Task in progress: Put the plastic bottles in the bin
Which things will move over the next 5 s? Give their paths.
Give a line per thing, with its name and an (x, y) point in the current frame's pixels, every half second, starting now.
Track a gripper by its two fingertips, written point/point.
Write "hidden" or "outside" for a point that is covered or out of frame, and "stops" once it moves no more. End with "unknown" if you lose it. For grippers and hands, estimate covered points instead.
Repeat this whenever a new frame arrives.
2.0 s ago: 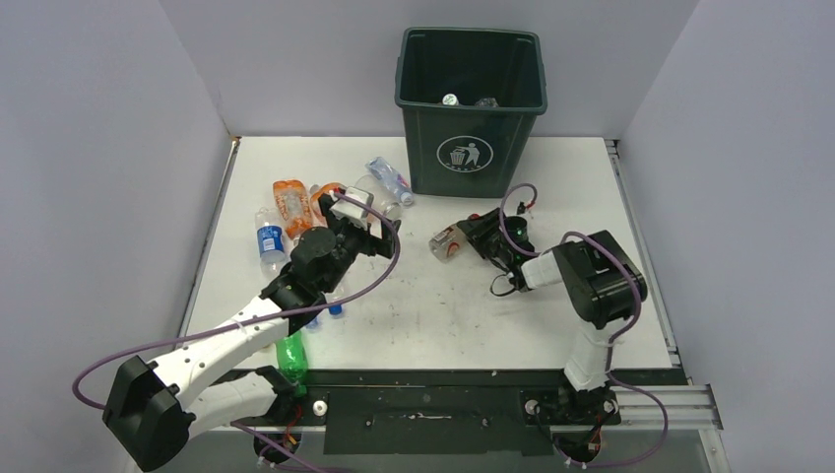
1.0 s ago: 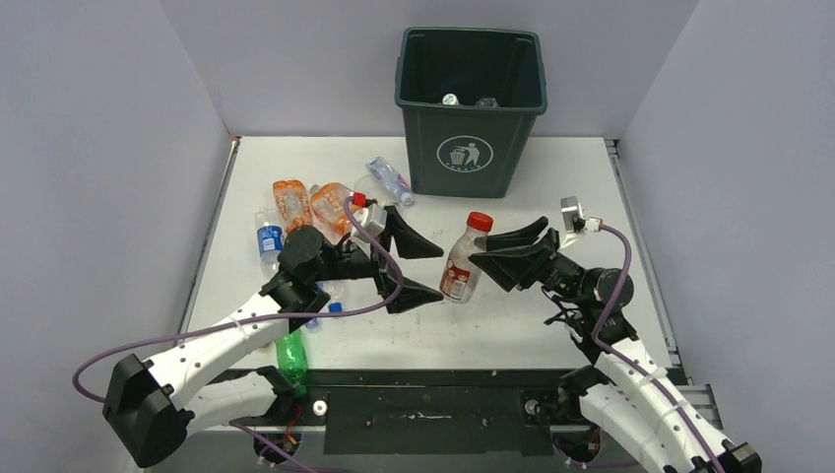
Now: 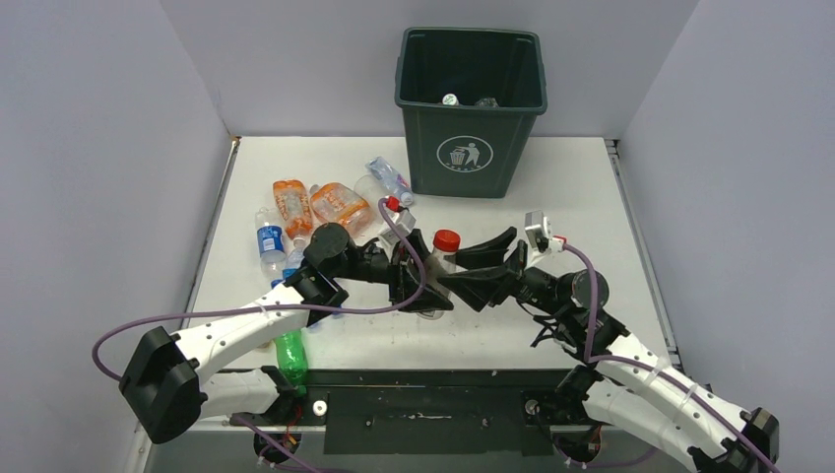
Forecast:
clear bottle with red cap: (438, 274) (437, 267) (434, 262) (434, 261) (458, 214) (498, 134) (531, 71) (533, 53) (501, 62) (490, 55) (462, 79)
robot's left gripper: (458, 288)/(454, 304) (453, 274)/(457, 294) (445, 265)/(452, 284) (443, 266)/(450, 285) (433, 251)/(451, 296) (365, 212)/(406, 239) (324, 206)/(372, 220) (314, 207)/(363, 217) (293, 209)/(344, 213) (298, 207)/(349, 213) (302, 208)/(353, 214)
robot's right gripper: (440, 274)/(446, 252) (451, 235)/(475, 202) (432, 241)/(457, 218) (427, 241)/(437, 231) (437, 234)/(450, 223) (510, 118)/(532, 116) (583, 40)/(600, 49) (542, 35)/(556, 41) (508, 42)/(524, 47) (501, 32)/(516, 37) (480, 21)/(514, 33)

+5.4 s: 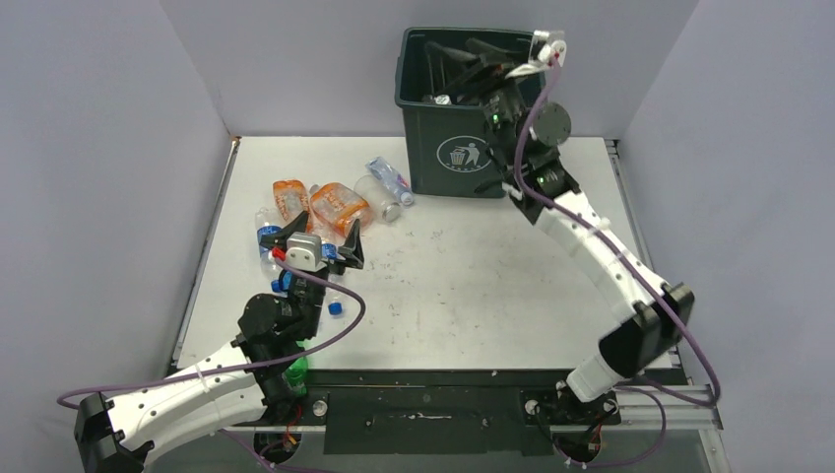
clear jar with silver lid: (378, 199) (378, 199) (378, 199) (378, 199) (378, 199) (379, 200) (385, 206) (414, 231) (424, 257) (420, 270) (421, 268)
robot's left gripper: (307, 210)/(357, 218) (299, 210)/(350, 218) (323, 211)/(371, 227) (312, 213)/(362, 228) (313, 212)/(363, 228) (314, 214)/(363, 229) (315, 213)/(364, 230) (321, 214)/(370, 232) (331, 217)/(378, 237) (368, 215)/(409, 239) (412, 215)/(426, 223)
robot's right gripper: (432, 43)/(472, 39) (421, 201)/(455, 190) (407, 244)/(438, 236) (374, 222)/(405, 214) (373, 205)/(404, 196) (380, 214)/(403, 207) (392, 227)/(413, 221) (423, 258)/(446, 252) (428, 267)/(461, 258) (446, 275)/(479, 270) (433, 306)/(448, 301)

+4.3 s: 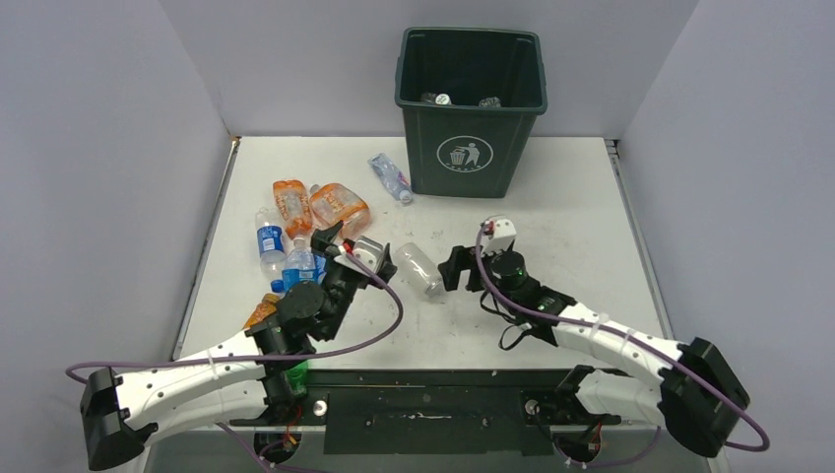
clear jar with silver lid: (420, 270) (420, 269) (423, 265) (428, 263) (437, 269) (439, 268) (441, 272) (459, 282) (457, 281) (458, 279) (465, 277)
robot's left gripper: (344, 220)/(388, 242) (404, 199)/(427, 213) (420, 222)/(433, 229) (431, 230)/(440, 236) (412, 255)/(421, 258) (418, 272)/(428, 275) (418, 275)/(427, 277) (393, 246)/(425, 247) (433, 247)/(443, 252) (444, 251)/(454, 260) (431, 263)/(445, 278)
robot's right gripper: (440, 266)/(475, 259) (445, 296)/(464, 292) (422, 312)/(436, 308) (425, 299)/(442, 298) (435, 284)/(462, 287) (434, 277)/(462, 282) (434, 282)/(458, 286) (447, 296)/(467, 290) (442, 295)/(459, 278) (442, 295)/(459, 277) (452, 287)/(468, 271)

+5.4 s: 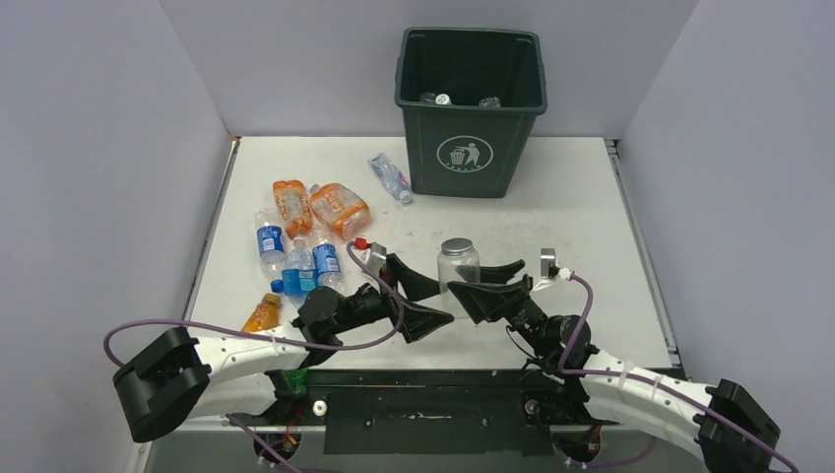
clear jar with silver lid: (459, 277) (453, 274) (449, 274) (431, 265) (429, 268) (436, 247) (465, 178) (532, 57) (496, 71) hidden hidden
robot's left gripper: (447, 287)/(453, 315) (460, 286)/(465, 319) (459, 287)/(465, 312) (433, 272)/(449, 299) (424, 276)/(442, 304) (423, 274)/(444, 305) (343, 206)/(390, 232) (286, 221)/(338, 229) (292, 221)/(344, 230) (303, 220)/(353, 230) (309, 209)/(354, 207)
robot's right gripper: (450, 281)/(457, 266) (446, 281)/(447, 265) (442, 283)/(446, 262) (435, 253)/(461, 227) (418, 256)/(444, 237) (420, 253)/(437, 240) (485, 131)/(513, 127) (546, 29)/(569, 40) (499, 7)/(536, 20) (438, 47)/(482, 51) (446, 205)/(480, 204)

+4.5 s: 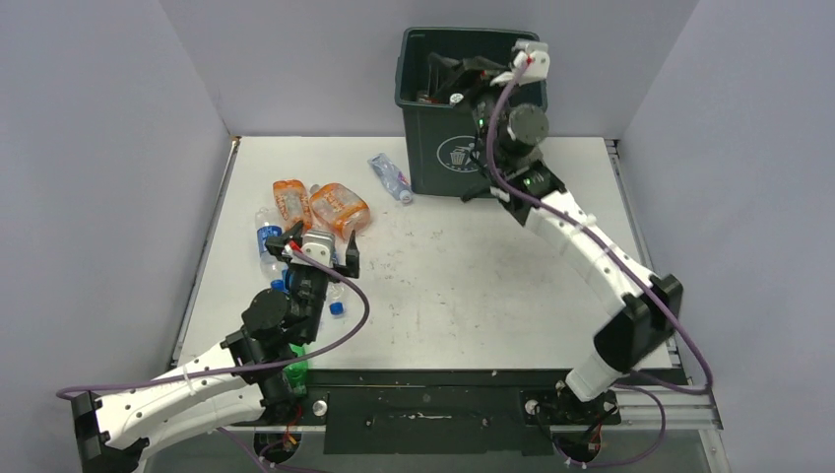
Pepsi bottle with blue cap: (327, 269) (327, 269) (327, 269) (329, 269) (338, 267) (368, 257) (382, 254) (382, 254) (399, 240) (415, 229) (419, 267)
robot's left gripper: (303, 220)/(354, 229) (307, 211)/(351, 208) (312, 260)/(349, 251) (314, 266)/(347, 258) (330, 262)/(340, 258) (368, 249)/(374, 244) (378, 249)/(382, 243) (368, 245)/(372, 239) (357, 247)/(375, 232) (337, 203)/(380, 226) (398, 249)/(401, 297)
robot's right gripper: (435, 54)/(479, 57) (447, 211)/(480, 210) (453, 261)/(483, 261) (453, 264)/(481, 263) (444, 278)/(471, 273) (421, 298)/(443, 280) (402, 294)/(419, 277) (395, 295)/(412, 280) (403, 292)/(411, 285) (444, 274)/(454, 267) (459, 308)/(469, 299)

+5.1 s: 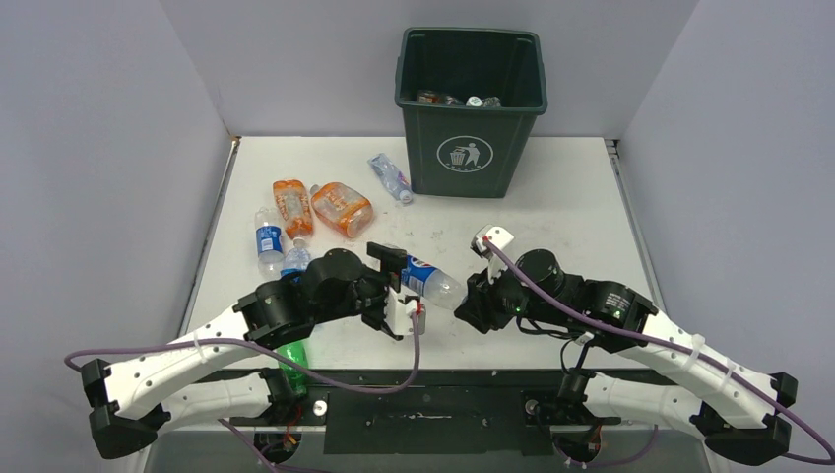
Pepsi bottle with blue cap: (420, 278) (418, 283) (421, 278) (426, 257) (427, 256) (438, 232) (484, 126) (518, 43) (480, 98) stops
robot's left gripper: (405, 252)/(403, 299) (412, 256)/(410, 288) (415, 264)/(420, 285) (435, 267)/(443, 285) (436, 271)/(444, 287) (413, 252)/(437, 291) (359, 223)/(400, 250) (337, 216)/(382, 235) (346, 218)/(390, 238) (330, 215)/(376, 232) (323, 215)/(370, 226)
robot's right gripper: (457, 311)/(467, 301) (452, 315)/(460, 304) (451, 292)/(480, 260) (435, 240)/(468, 216) (425, 226)/(446, 212) (442, 187)/(458, 180) (557, 42)/(575, 49) outside/(562, 1) (493, 9)/(529, 24) (444, 46)/(487, 46) (437, 219)/(472, 206)

